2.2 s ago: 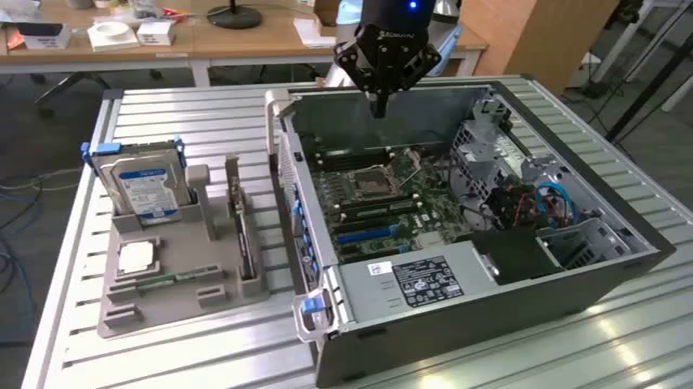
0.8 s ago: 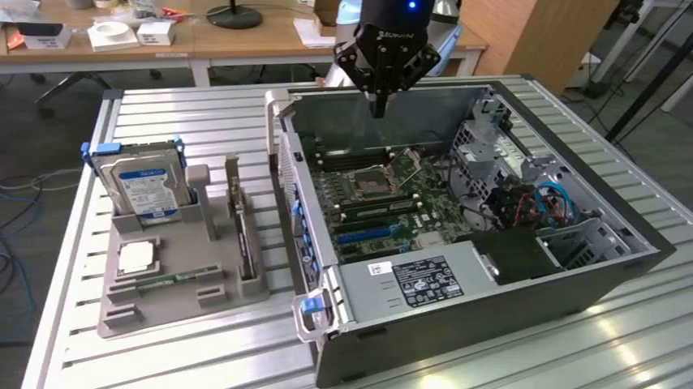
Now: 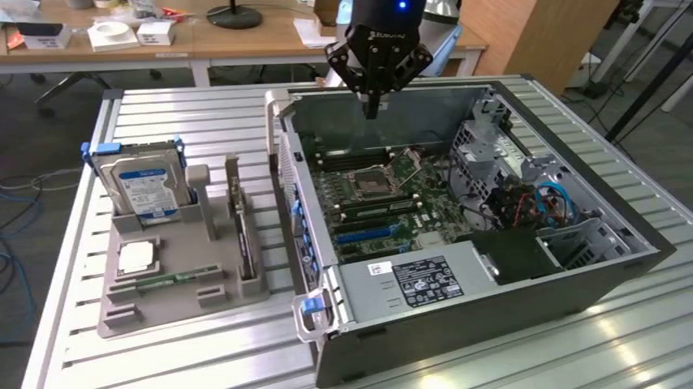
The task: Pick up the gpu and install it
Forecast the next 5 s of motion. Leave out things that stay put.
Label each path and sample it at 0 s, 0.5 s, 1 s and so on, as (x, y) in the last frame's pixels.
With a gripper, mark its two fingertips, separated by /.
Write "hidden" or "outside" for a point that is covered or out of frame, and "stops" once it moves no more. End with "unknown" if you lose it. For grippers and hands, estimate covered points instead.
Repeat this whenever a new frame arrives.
gripper: (368, 115)/(368, 115) (363, 116)/(363, 116) (355, 117)/(354, 117) (342, 119)/(342, 119) (330, 120)/(330, 120) (320, 122)/(320, 122) (310, 123)/(310, 123) (300, 124)/(300, 124) (292, 125)/(292, 125) (283, 127)/(283, 127) (274, 128)/(274, 128)

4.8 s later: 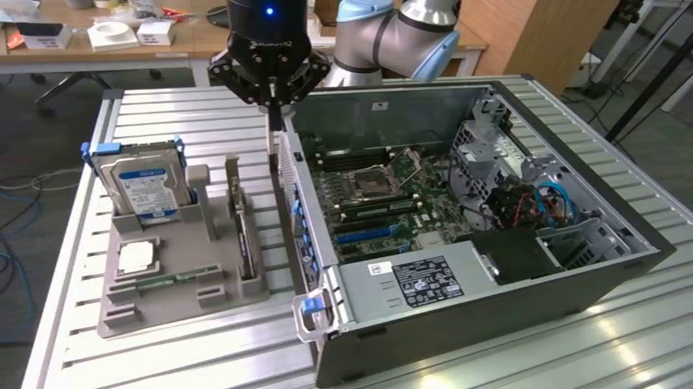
gripper: (277, 127)/(277, 127) (269, 129)/(269, 129) (260, 130)/(260, 130) (253, 131)/(252, 131) (246, 132)/(246, 132) (239, 133)/(239, 133) (233, 134)/(233, 134) (229, 134)/(228, 134) stops

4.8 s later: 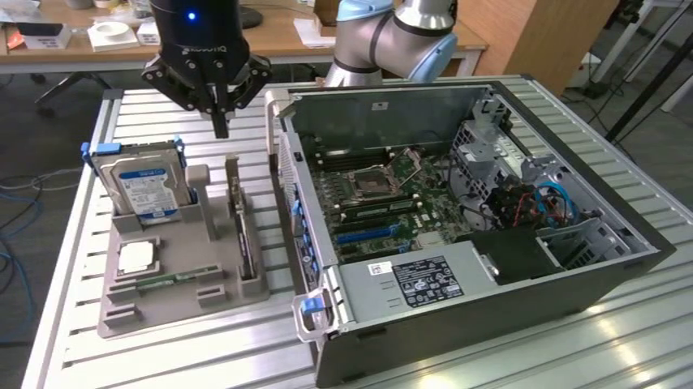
gripper: (224, 135)/(224, 135) (224, 136)/(224, 136) (224, 140)/(224, 140) (224, 145)/(224, 145) (224, 149)/(224, 149) (225, 153)/(224, 153) (225, 156)/(225, 156) stops

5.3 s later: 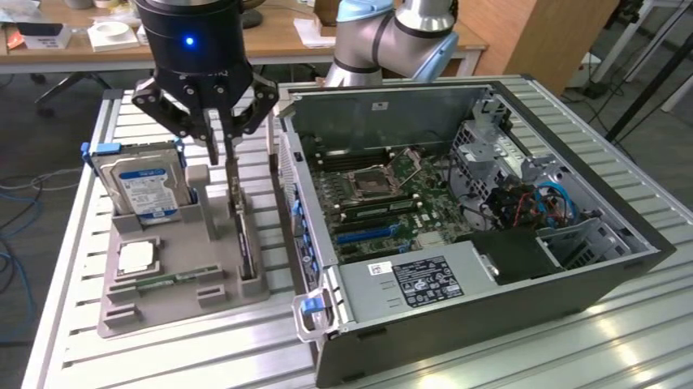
gripper: (227, 161)/(223, 161) (236, 160)/(214, 161) (237, 160)/(213, 161) (240, 159)/(209, 161) (240, 160)/(209, 162) (241, 165)/(211, 167) (241, 171)/(212, 173) (242, 176)/(213, 178) (243, 180)/(214, 183) (243, 184)/(215, 186) (244, 188)/(216, 191)

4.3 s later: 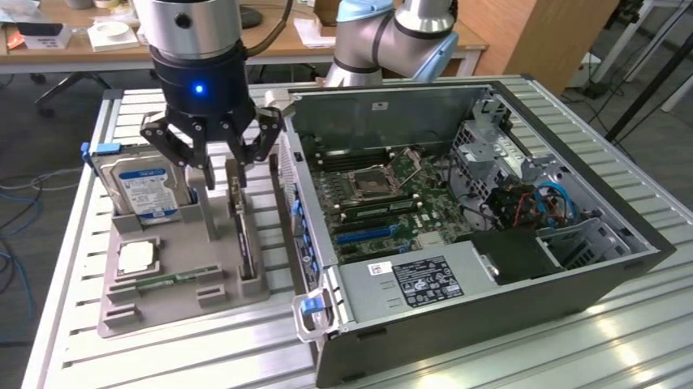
gripper: (243, 183)/(215, 185) (244, 187)/(216, 189) (244, 191)/(217, 193) (245, 195)/(218, 197) (246, 199)/(219, 202) (246, 203)/(219, 206) (247, 207)/(220, 209) (247, 210)/(221, 212) stops

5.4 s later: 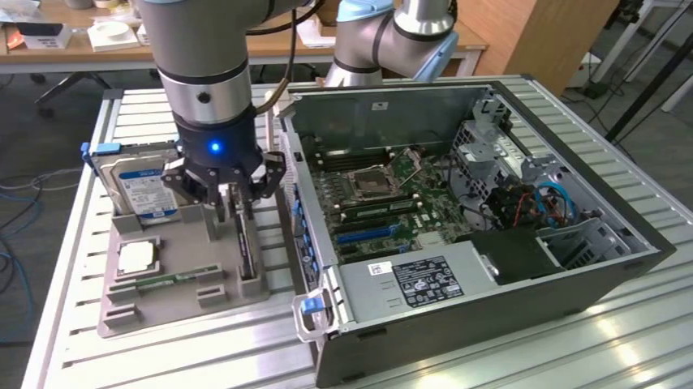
gripper: (251, 215)/(225, 217) (251, 217)/(226, 219) (251, 219)/(226, 222) (252, 221)/(227, 224) (252, 222)/(227, 224) (253, 222)/(227, 224) (253, 223)/(228, 225) (253, 224)/(228, 227) (253, 226)/(229, 229) stops

